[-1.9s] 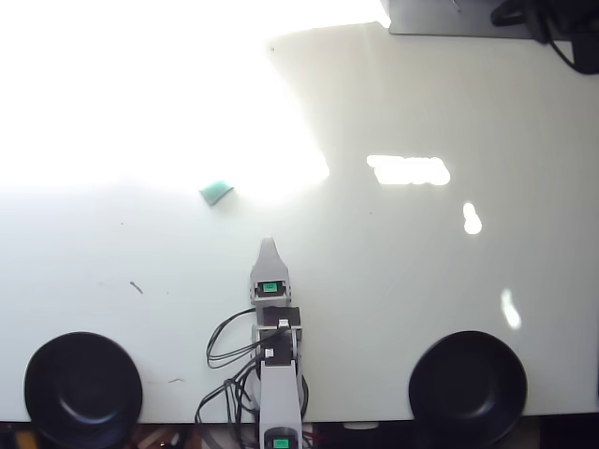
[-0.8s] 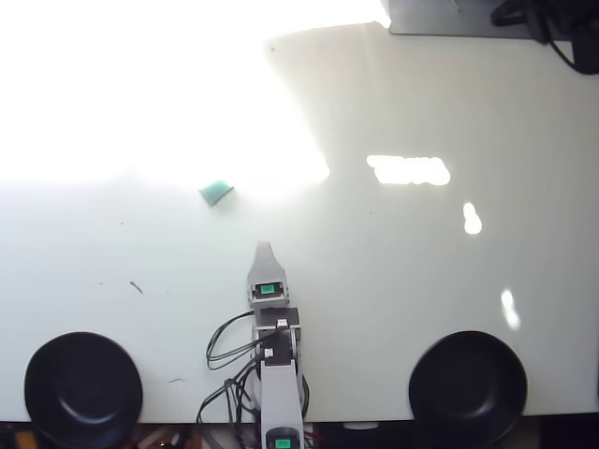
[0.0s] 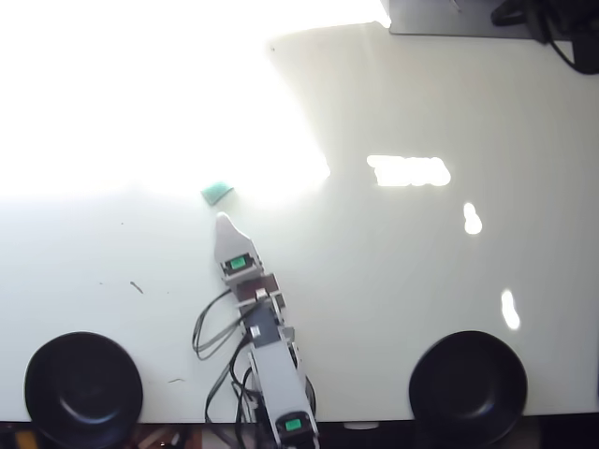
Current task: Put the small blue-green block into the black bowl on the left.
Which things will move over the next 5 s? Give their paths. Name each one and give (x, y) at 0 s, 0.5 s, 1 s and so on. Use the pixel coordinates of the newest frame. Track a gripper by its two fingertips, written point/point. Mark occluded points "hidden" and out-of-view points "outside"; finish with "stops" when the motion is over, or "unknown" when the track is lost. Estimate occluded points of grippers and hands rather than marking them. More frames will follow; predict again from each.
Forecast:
small blue-green block: (216, 193) (216, 193) (216, 193) hidden hidden hidden hidden hidden (60, 345) (62, 390) (71, 397)
gripper: (219, 203)/(231, 233) (203, 172)/(218, 206) (192, 148)/(209, 184) (198, 156)/(214, 189) (214, 168)/(224, 189) (211, 176)/(219, 191) (148, 196)/(160, 208) (52, 267)/(68, 272) (24, 373)/(41, 367) (49, 413)/(59, 396) (62, 418)/(70, 400)

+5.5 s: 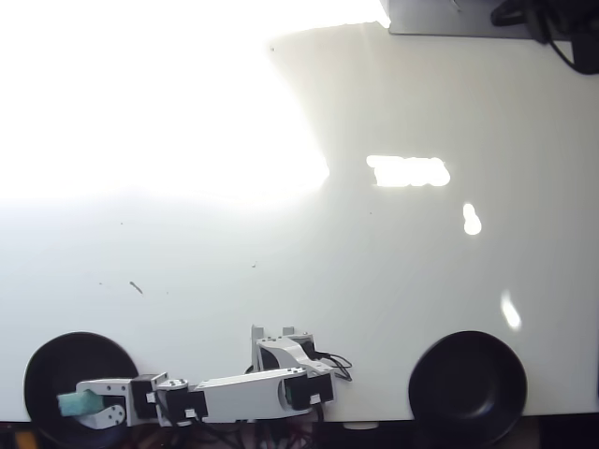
small blue-green block: (80, 403) (85, 384) stops
gripper: (66, 421)/(72, 402) (61, 431)/(73, 400) (53, 376)/(74, 354) (84, 286)/(109, 285) (151, 239)/(170, 251) (231, 220)/(238, 243) (266, 237)/(265, 263) stops

